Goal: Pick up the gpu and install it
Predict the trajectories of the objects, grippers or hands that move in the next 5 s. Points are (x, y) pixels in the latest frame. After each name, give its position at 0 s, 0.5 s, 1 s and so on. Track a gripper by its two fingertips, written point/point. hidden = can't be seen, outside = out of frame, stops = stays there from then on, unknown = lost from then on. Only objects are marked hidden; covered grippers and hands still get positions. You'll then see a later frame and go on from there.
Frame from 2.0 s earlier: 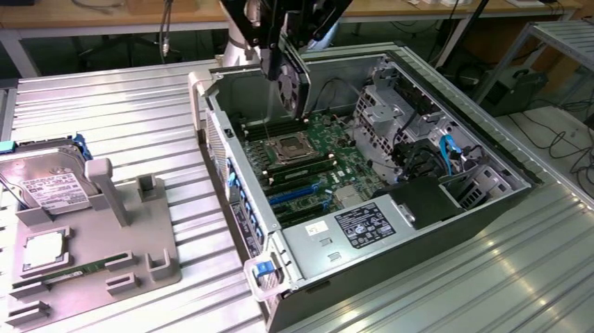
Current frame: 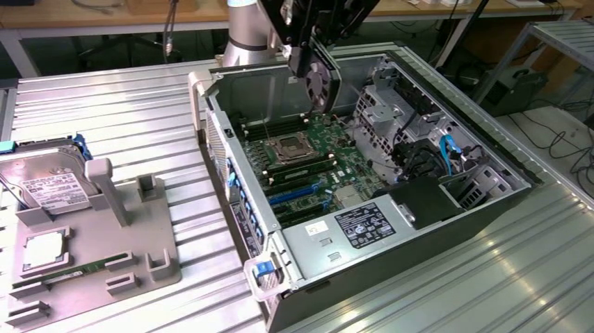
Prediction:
graphics card with fan: (311, 67) (319, 66) (326, 65) (334, 64) (341, 63) (346, 62) (353, 61) (359, 61) (366, 60) (373, 59) (375, 59)
gripper: (313, 73)/(299, 75) (320, 72)/(307, 74) (330, 71)/(317, 73) (337, 70)/(324, 72) (343, 70)/(330, 72) (348, 69)/(336, 71) (355, 68)/(343, 70) (361, 68)/(349, 70) (368, 67)/(356, 69) (374, 66)/(363, 68) (380, 66)/(369, 67)

